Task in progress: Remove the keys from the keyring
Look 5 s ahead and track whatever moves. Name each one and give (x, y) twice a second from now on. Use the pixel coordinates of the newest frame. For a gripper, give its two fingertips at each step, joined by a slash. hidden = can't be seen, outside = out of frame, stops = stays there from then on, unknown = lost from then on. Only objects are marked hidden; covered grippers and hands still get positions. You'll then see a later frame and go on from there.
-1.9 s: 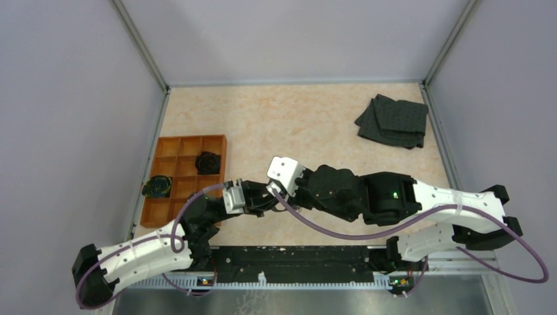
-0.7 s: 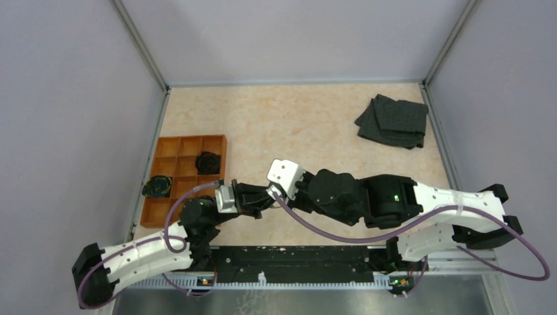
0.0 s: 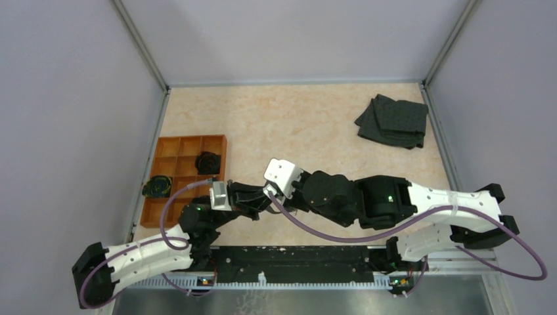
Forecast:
grey metal keyring plate: (281, 206) (283, 210) (286, 213) (286, 215) (286, 217) (282, 220) (280, 220) (279, 219) hidden hidden (275, 203)
robot's left gripper: (284, 189)/(284, 189) (279, 188)/(279, 188) (282, 190)/(282, 190) (282, 191)/(282, 191) (282, 190)/(282, 190) (273, 190)/(273, 190) (273, 190)/(273, 190) (272, 189)/(272, 189) (269, 188)/(269, 188) (277, 179)/(278, 188) (280, 187)/(280, 207)
robot's right gripper: (284, 183)/(284, 183) (281, 186)/(281, 186) (279, 180)/(279, 180) (280, 177)/(280, 177) (278, 180)/(278, 180) (272, 184)/(272, 184) (267, 187)/(267, 187) (267, 186)/(267, 186) (266, 191)/(266, 191) (274, 179)/(274, 179) (287, 178)/(287, 178)

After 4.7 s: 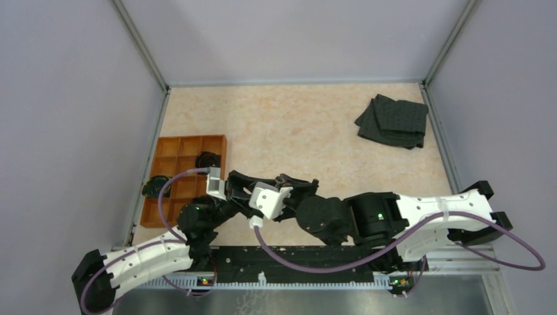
grey metal keyring plate: hidden (275, 203) (284, 225) (285, 226) (288, 223) (289, 222) (291, 221) (291, 220) (293, 220) (293, 219) (291, 215)
robot's left gripper: (279, 182)/(281, 194) (276, 189)/(276, 210) (278, 185)/(278, 202) (286, 190)/(286, 205) (292, 199)/(291, 212) (296, 202)/(295, 214) (297, 206)/(296, 211) (298, 207)/(297, 212) (300, 206)/(299, 210) (298, 205)/(298, 205) (294, 200)/(294, 200)
robot's right gripper: (281, 176)/(281, 176) (286, 184)/(286, 184) (288, 197)/(288, 197) (292, 204)/(292, 204) (295, 204)/(295, 204) (296, 204)/(296, 204) (299, 201)/(299, 201) (299, 201)/(299, 201) (300, 200)/(300, 200) (303, 197)/(303, 197) (307, 199)/(307, 199)

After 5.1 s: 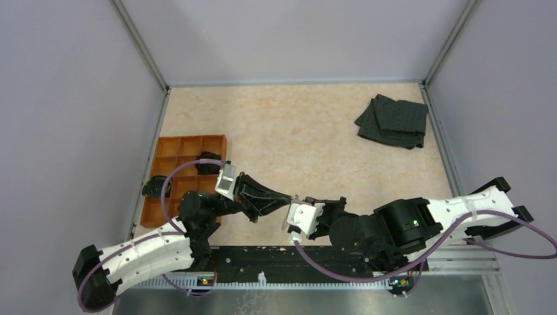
grey metal keyring plate: (291, 214) (293, 214) (296, 214) hidden hidden hidden (301, 210) (300, 210) hidden hidden hidden
robot's left gripper: (292, 199)/(292, 199) (292, 190)/(293, 199) (298, 188)/(298, 200) (303, 190)/(302, 207) (305, 199)/(304, 207) (305, 202)/(305, 204) (302, 199)/(302, 199) (296, 198)/(296, 198) (298, 193)/(298, 201) (301, 185)/(301, 201) (303, 189)/(300, 205)

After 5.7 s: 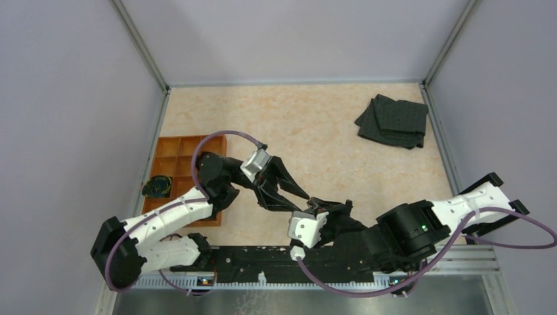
grey metal keyring plate: (303, 218) (299, 217) (303, 218) (305, 218) (305, 217) (302, 197) (301, 174) (309, 163) (303, 163) (296, 167) (296, 167)
robot's left gripper: (309, 198)/(302, 212) (309, 205)/(304, 213) (309, 208)/(306, 212) (309, 207)/(309, 207) (304, 205)/(304, 205) (303, 191)/(303, 191) (295, 162)/(295, 162) (301, 150)/(301, 150) (287, 166)/(287, 166) (274, 174)/(283, 174) (272, 162)/(290, 164)
robot's right gripper: (312, 200)/(312, 200) (312, 199)/(312, 199) (312, 199)/(312, 199) (314, 198)/(314, 198) (313, 204)/(313, 204) (318, 204)/(318, 204) (320, 174)/(320, 174) (329, 169)/(329, 169) (327, 172)/(327, 172) (332, 174)/(332, 174) (338, 175)/(340, 175)

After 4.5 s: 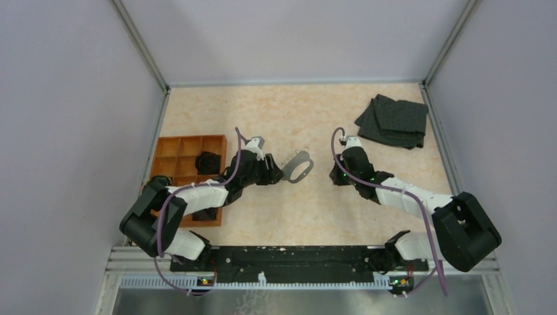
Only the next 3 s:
robot's left gripper: (273, 173)/(284, 173) (272, 161)/(290, 163) (266, 155)/(285, 161) (255, 148)/(277, 155) (249, 144)/(272, 151) stops
robot's right gripper: (332, 174)/(332, 174) (338, 175)/(341, 175) (338, 163)/(355, 164) (342, 139)/(367, 139) stops

